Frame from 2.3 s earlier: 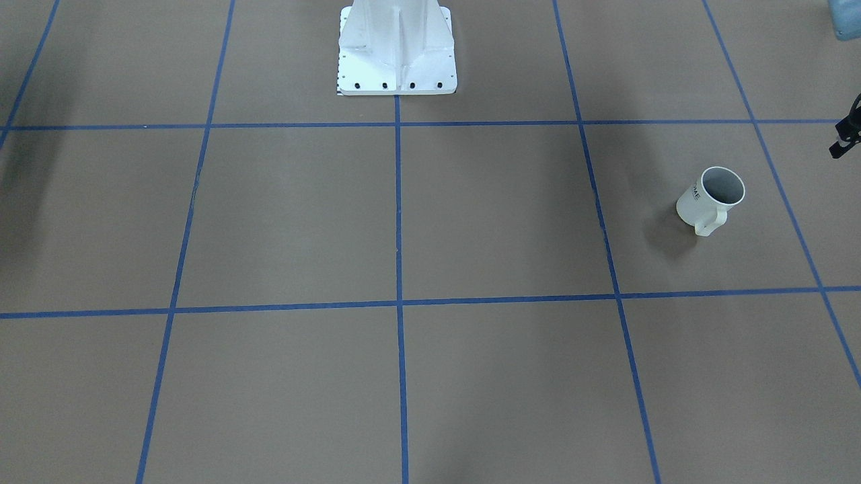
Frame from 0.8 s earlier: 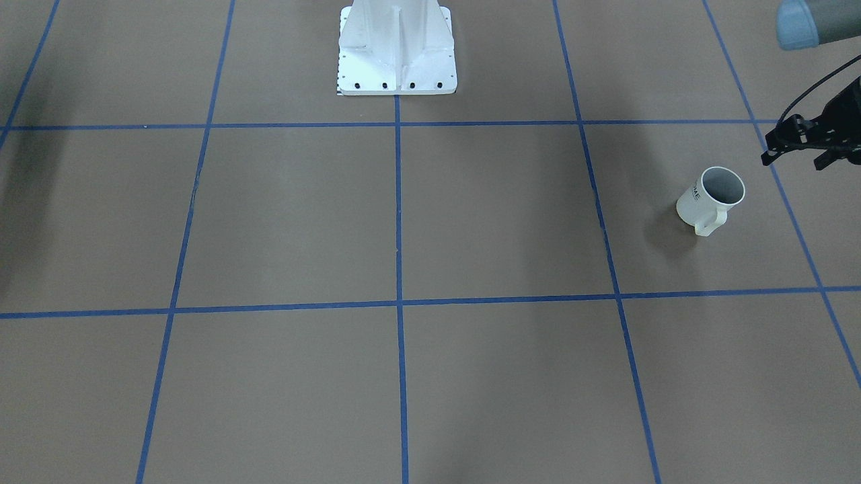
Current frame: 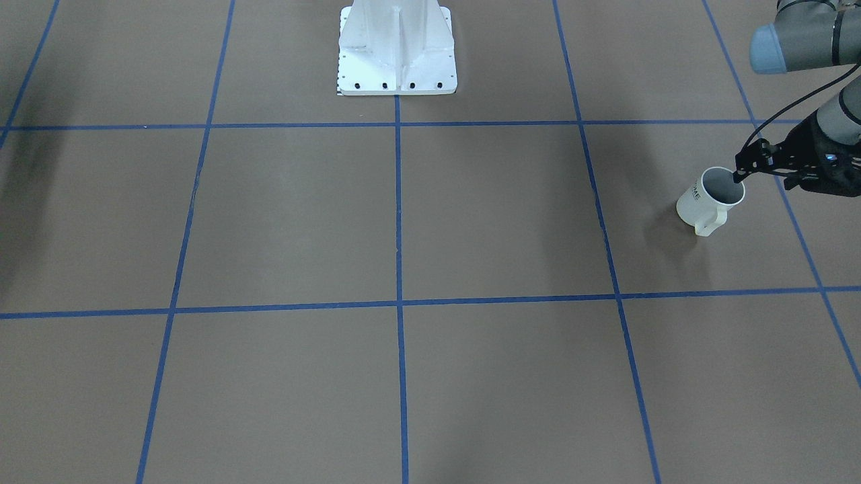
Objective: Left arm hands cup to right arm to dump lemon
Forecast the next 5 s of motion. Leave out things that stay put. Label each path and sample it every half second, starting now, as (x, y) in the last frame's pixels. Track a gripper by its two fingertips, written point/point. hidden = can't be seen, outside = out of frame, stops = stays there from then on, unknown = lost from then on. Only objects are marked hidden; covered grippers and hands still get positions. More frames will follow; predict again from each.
white mug: (710, 200) (706, 197) (701, 195) (690, 191) (654, 182) (618, 174) (545, 177) (453, 186) (404, 204) (383, 216) (377, 205)
yellow-green lemon: hidden hidden hidden hidden hidden hidden hidden (422, 191) (405, 205) (385, 218) (379, 207)
robot's left gripper: (783, 190)/(736, 183) (769, 196)/(724, 189) (749, 197)/(720, 192) (721, 182)/(719, 182) (714, 158)/(712, 158) (666, 160)/(664, 160) (557, 146)/(556, 146) (475, 155)/(473, 155) (423, 182)/(421, 183) (405, 197)/(403, 198) (399, 191)/(397, 192)
robot's right gripper: outside outside outside outside outside outside (97, 218)/(47, 247) (208, 209)/(161, 242) (313, 179)/(267, 211) (365, 153)/(319, 179) (393, 144)/(344, 166)

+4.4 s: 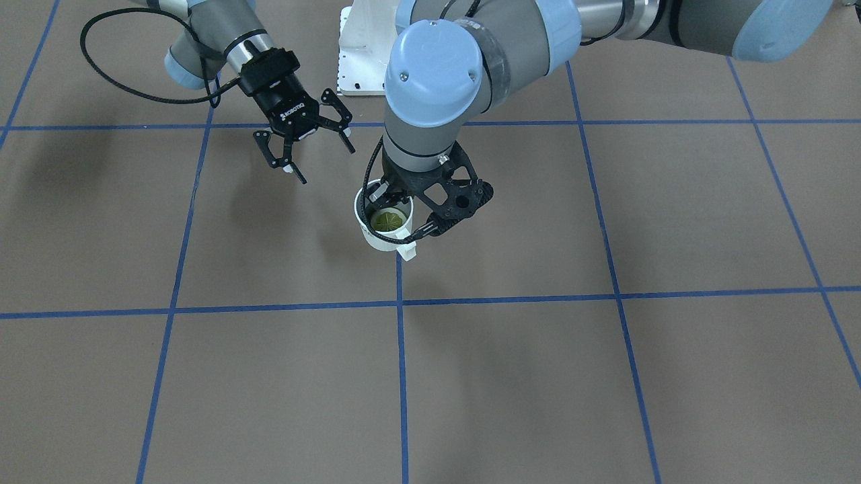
white mug: (385, 219) (379, 208) (373, 197) (371, 191) (368, 184) (363, 177) (361, 175) (360, 173) (358, 173) (327, 182) (215, 193)
yellow-green lemon: (386, 221) (381, 210) (375, 199) (374, 191) (371, 183) (365, 176) (363, 173) (361, 172) (360, 173) (329, 185) (297, 196)
robot's left gripper: (406, 195)/(404, 197) (401, 194)/(399, 195) (395, 176)/(393, 177) (394, 164)/(392, 166) (389, 159)/(387, 160) (385, 151)/(383, 152) (382, 148)/(380, 149) (381, 147)/(379, 148) (387, 139)/(371, 147) (411, 104)/(359, 128) (421, 102)/(367, 127)
robot's right gripper: (354, 157)/(308, 186) (391, 145)/(342, 167) (397, 148)/(345, 169) (393, 156)/(340, 176) (391, 165)/(337, 184) (393, 169)/(339, 188) (391, 171)/(337, 190) (389, 174)/(340, 191) (388, 176)/(339, 192) (363, 187)/(313, 202) (221, 216)/(162, 229)

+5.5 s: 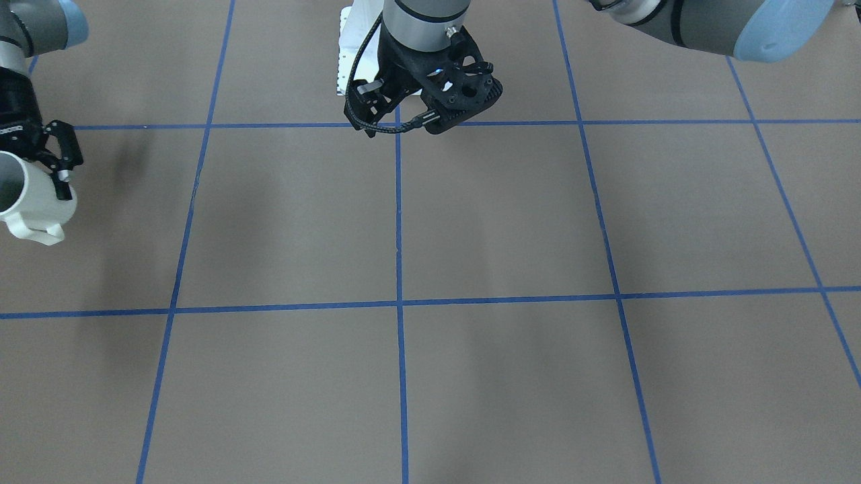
robot's right gripper: (52, 205)/outside outside outside outside outside outside outside outside outside outside outside

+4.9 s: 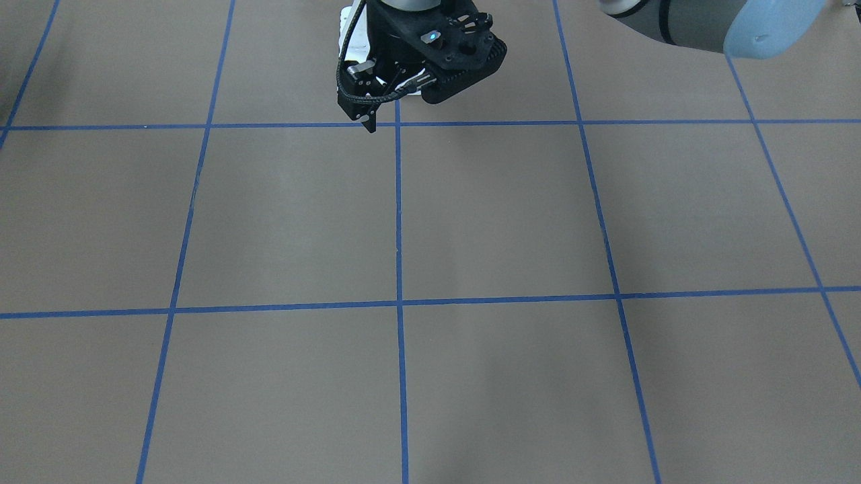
white mug: hidden hidden hidden (149, 286) (188, 264) (250, 227) (312, 191) (342, 173) stops
robot's left gripper: (428, 97)/(371, 127) (429, 98)/(373, 129) (423, 97)/(368, 127) (412, 113)/(358, 139) (401, 136)/(351, 159) (412, 148)/(358, 175) (408, 145)/(359, 173) (403, 128)/(355, 154) (392, 122)/(347, 145) (387, 125)/(349, 144) (379, 129)/(355, 141)
robot's right gripper: outside outside outside (72, 311)/(61, 322) (291, 250)/(246, 262) (355, 205)/(308, 214) (370, 189)/(319, 194) (371, 188)/(321, 192) (373, 187)/(322, 190) stops

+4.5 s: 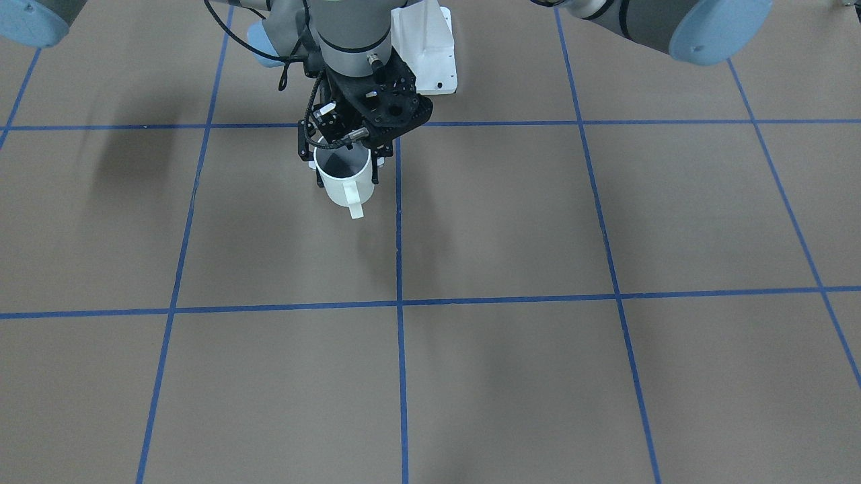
white mug: (344, 173) (346, 170) (348, 167) (347, 161) (364, 153) (394, 144) (432, 138) (567, 163) (645, 175) (684, 183) (693, 189)
robot's left gripper: (387, 125)/(349, 144) (379, 129)/(355, 141) (377, 130)/(356, 140) (367, 134)/(364, 135) (365, 132)/(362, 133) (367, 117)/(364, 118) (473, 118)/(470, 119) (592, 150)/(590, 150) (693, 168)/(691, 167) (745, 191)/(743, 191) (736, 188)/(734, 188)
robot's right gripper: (373, 184)/(323, 188) (375, 180)/(324, 184) (376, 175)/(326, 180) (376, 172)/(325, 177) (378, 171)/(324, 176) (366, 184)/(314, 189) (299, 211)/(244, 219) (159, 230)/(96, 248) outside outside outside

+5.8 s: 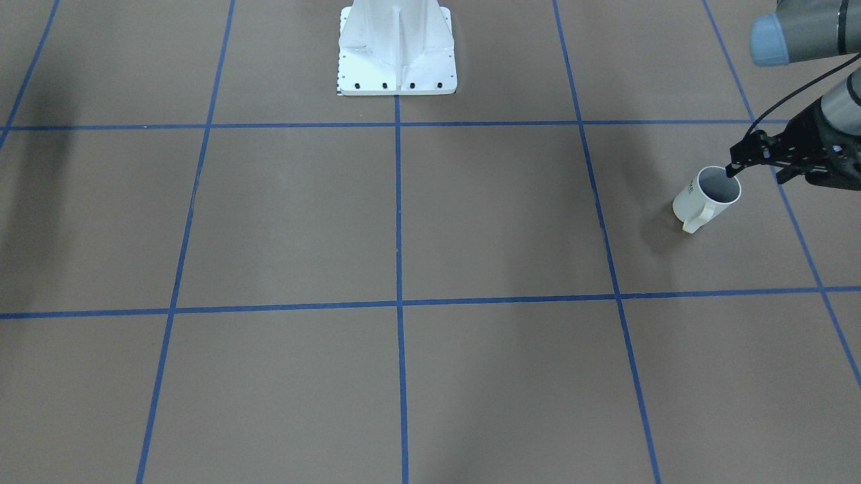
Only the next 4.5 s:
robot's left gripper: (770, 182)/(724, 176) (842, 170)/(791, 162) outside/(827, 157) outside/(832, 142) stops

